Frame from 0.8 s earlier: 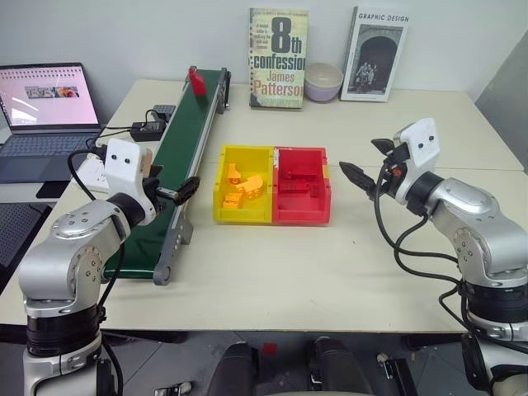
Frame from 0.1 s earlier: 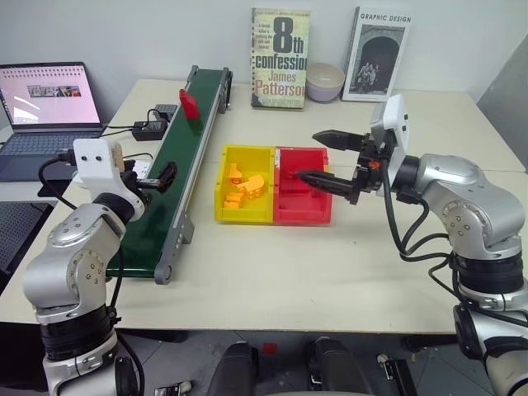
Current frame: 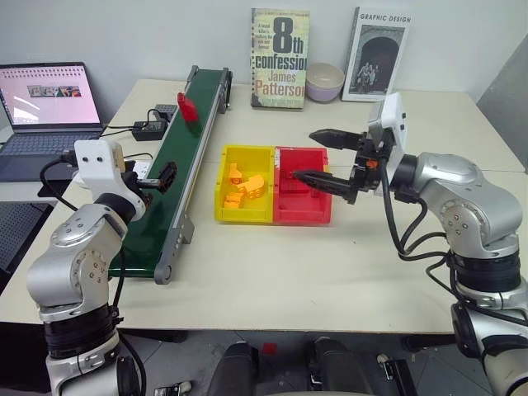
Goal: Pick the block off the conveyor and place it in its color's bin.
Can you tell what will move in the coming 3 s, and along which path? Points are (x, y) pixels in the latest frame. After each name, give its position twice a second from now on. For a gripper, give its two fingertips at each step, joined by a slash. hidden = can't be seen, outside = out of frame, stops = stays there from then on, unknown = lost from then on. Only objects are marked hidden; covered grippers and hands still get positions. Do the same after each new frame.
red block: (187, 108) (177, 128) (168, 152) (159, 176) (186, 187) (238, 190) (290, 192)
left gripper: (134, 161)/(174, 163) (142, 161)/(180, 163) (143, 167)/(180, 170) (145, 173)/(181, 176) (181, 174)/(207, 181) (240, 166)/(258, 182) (298, 159)/(308, 183)
right gripper: (309, 135)/(292, 173) (297, 139)/(282, 180) (297, 144)/(283, 187) (298, 150)/(284, 193) (315, 155)/(297, 195) (340, 166)/(316, 200) (365, 178)/(334, 206)

